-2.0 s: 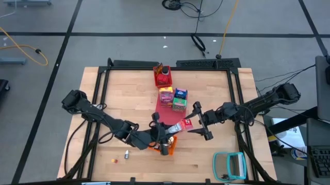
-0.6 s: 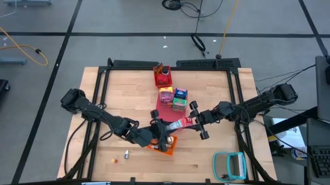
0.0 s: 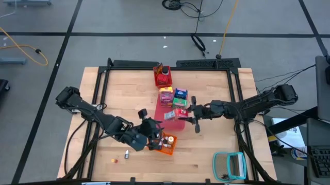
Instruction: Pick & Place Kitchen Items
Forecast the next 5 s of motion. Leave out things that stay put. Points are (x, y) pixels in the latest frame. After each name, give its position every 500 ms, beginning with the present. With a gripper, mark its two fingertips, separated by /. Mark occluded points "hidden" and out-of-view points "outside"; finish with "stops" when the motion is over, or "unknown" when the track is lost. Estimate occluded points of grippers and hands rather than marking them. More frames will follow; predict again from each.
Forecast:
robot's left gripper: (163, 121)/(165, 127) (161, 121)/(163, 127) (158, 123)/(160, 128) (158, 124)/(160, 129) (158, 124)/(160, 129) (158, 124)/(160, 129) (148, 130)/(151, 134) (135, 152)/(138, 154) (126, 155)/(130, 157) (123, 156)/(128, 157) (123, 154)/(128, 155)
robot's right gripper: (178, 119)/(178, 115) (178, 116)/(178, 112) (176, 116)/(176, 113) (176, 116)/(176, 111) (176, 116)/(176, 111) (176, 119)/(177, 110) (180, 114)/(181, 105) stops

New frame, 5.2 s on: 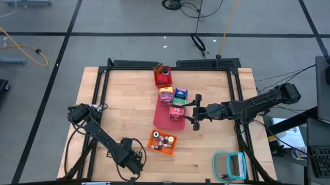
small silver bottle: hidden hidden hidden hidden (143, 142) (152, 139) (154, 140) (155, 140) (156, 143) (157, 142) (159, 142)
robot's left gripper: (122, 154)/(126, 154) (126, 153)/(128, 154) (134, 147)/(135, 148) (137, 146)/(138, 146) (143, 141)/(144, 142) (154, 138)/(155, 139) (155, 138)/(157, 140) (156, 139)/(157, 141) (156, 141)/(158, 143) stops

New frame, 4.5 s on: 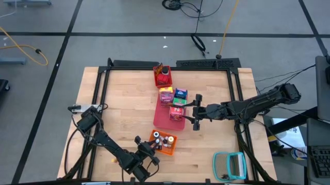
robot's left gripper: (157, 141)/(159, 142) (156, 140)/(159, 143) (156, 141)/(159, 145) (148, 154)/(151, 158) (133, 161)/(135, 165) (121, 158)/(123, 162) (118, 157)/(120, 160) (115, 158)/(118, 161) (109, 164)/(112, 168) (105, 167)/(108, 170) (104, 164)/(107, 167)

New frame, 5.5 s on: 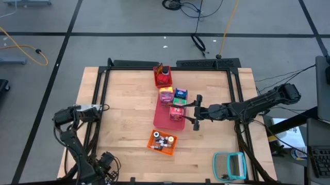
small bottle with red cap: hidden hidden hidden hidden (163, 141) (164, 141) (165, 142) (166, 143) (167, 145) stops
robot's left gripper: (105, 165)/(106, 166) (119, 160)/(119, 160) (139, 150)/(139, 150) (158, 144)/(158, 145) (164, 141)/(164, 142) (164, 141)/(165, 143) (165, 140)/(166, 143) (165, 138)/(166, 144) (165, 135)/(167, 142) (149, 113)/(152, 121) (131, 104)/(133, 111)
robot's right gripper: (181, 115)/(182, 106) (181, 115)/(182, 106) (181, 115)/(182, 106) (181, 115)/(182, 106) (181, 115)/(182, 106) (181, 115)/(182, 106) (181, 115)/(182, 106) (181, 115)/(182, 106) (181, 115)/(182, 106) (191, 107)/(193, 98) (205, 106)/(207, 97)

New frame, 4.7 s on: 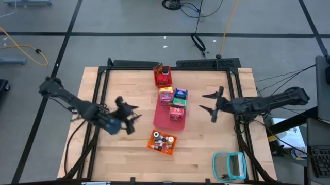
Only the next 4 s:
robot's left gripper: (141, 108)/(144, 115) (127, 103)/(129, 109) (124, 103)/(124, 110) (126, 109)/(126, 116) stops
robot's right gripper: (198, 105)/(201, 97) (209, 104)/(211, 96) (212, 110)/(213, 101) (206, 116)/(206, 108) stops

